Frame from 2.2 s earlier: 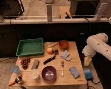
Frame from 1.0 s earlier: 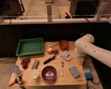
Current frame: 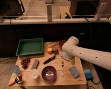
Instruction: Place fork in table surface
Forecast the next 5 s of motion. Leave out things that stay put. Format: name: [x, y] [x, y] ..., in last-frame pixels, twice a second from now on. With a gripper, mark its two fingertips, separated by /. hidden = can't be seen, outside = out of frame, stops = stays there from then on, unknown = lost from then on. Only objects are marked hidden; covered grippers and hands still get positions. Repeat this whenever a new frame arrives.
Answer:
robot's right gripper: [73, 64]/[65, 54] [72, 64]/[63, 54] [71, 63]/[65, 57] [72, 64]/[64, 58] [71, 65]/[63, 59] [71, 66]/[62, 60] [71, 67]/[61, 60] [70, 68]/[60, 61] [69, 69]/[59, 61] stops

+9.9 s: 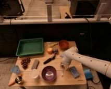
metal fork: [62, 68] [62, 69] [61, 70] [61, 70] [61, 70] [61, 70] [61, 70] [61, 70] [61, 70] [61, 69] [62, 68]
robot's right gripper: [65, 68]/[59, 64] [62, 67]/[60, 66] [62, 68]/[59, 67] [62, 68]/[59, 67] [64, 69]/[57, 67] [66, 69]/[55, 66] [66, 70]/[55, 67] [64, 70]/[57, 68] [62, 69]/[58, 68] [60, 68]/[60, 68] [61, 67]/[61, 67]

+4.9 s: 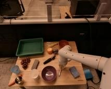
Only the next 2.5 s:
metal fork: [61, 69] [63, 65] [64, 62] [65, 62] [64, 65] [64, 68]
robot's right gripper: [61, 68]/[60, 68] [62, 64]/[61, 63] [64, 61]/[63, 60] [65, 60]/[64, 60] [64, 63]/[64, 62] [64, 67]/[63, 67]

